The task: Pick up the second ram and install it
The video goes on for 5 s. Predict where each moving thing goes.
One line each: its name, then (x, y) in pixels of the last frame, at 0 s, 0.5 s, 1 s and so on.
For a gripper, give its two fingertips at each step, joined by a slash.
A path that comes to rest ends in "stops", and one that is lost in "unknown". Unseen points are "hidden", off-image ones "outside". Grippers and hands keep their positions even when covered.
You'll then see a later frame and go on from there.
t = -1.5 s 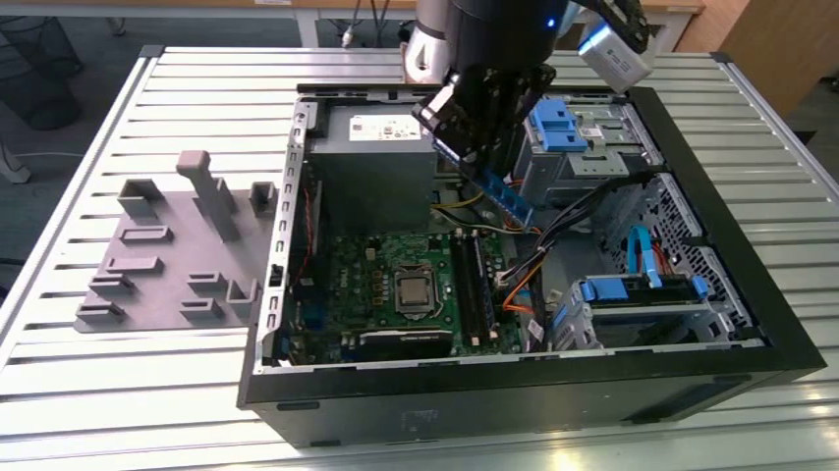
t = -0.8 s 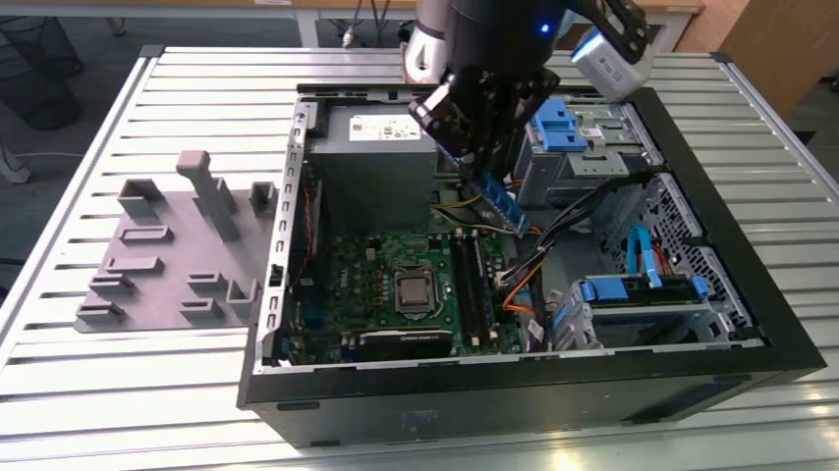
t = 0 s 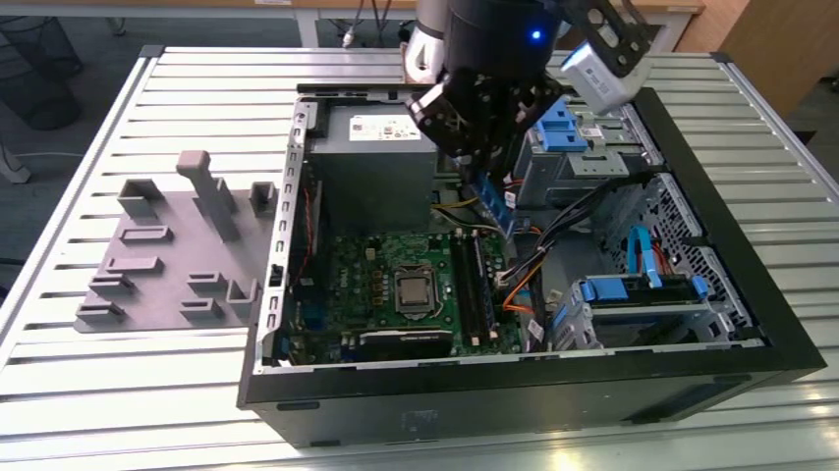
blue RAM stick: (480, 188) (478, 192) (477, 195) (475, 199) (474, 205) (474, 212) (474, 219) (473, 226) (473, 232) (472, 237) (471, 242)
gripper: (472, 182)/(469, 183) (472, 184)/(468, 185) (472, 185)/(468, 186) (471, 187)/(468, 188) (472, 193)/(468, 193) (472, 199)/(468, 199) (470, 205)/(467, 205) (470, 210)/(466, 211) (470, 216)/(466, 216) (469, 219)/(466, 219) (468, 224)/(465, 224)

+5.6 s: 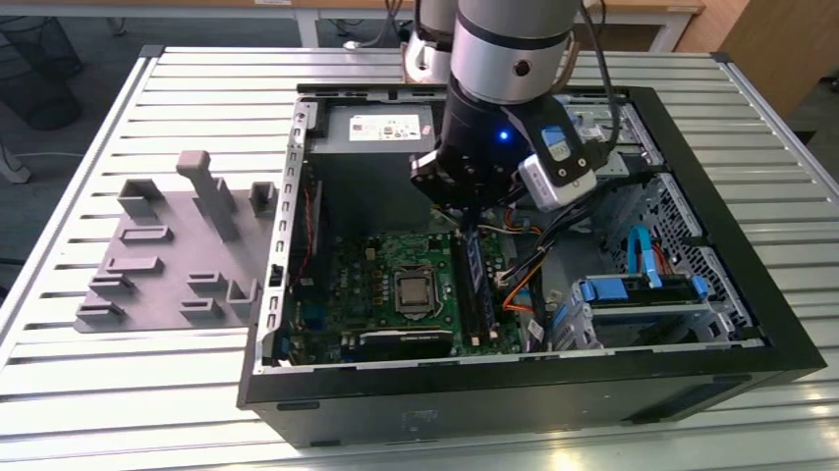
blue RAM stick: (471, 249) (470, 251) (470, 254) (469, 257) (469, 261) (469, 266) (468, 271) (468, 273) (468, 276) (468, 280) (468, 282)
gripper: (467, 231)/(464, 231) (466, 236)/(462, 236) (466, 236)/(463, 236) (467, 239)/(464, 239) (467, 245)/(464, 245) (466, 250)/(463, 251) (466, 256)/(462, 256) (465, 258)/(462, 258) (465, 259)/(462, 259) (464, 263)/(461, 263) (464, 267)/(461, 268)

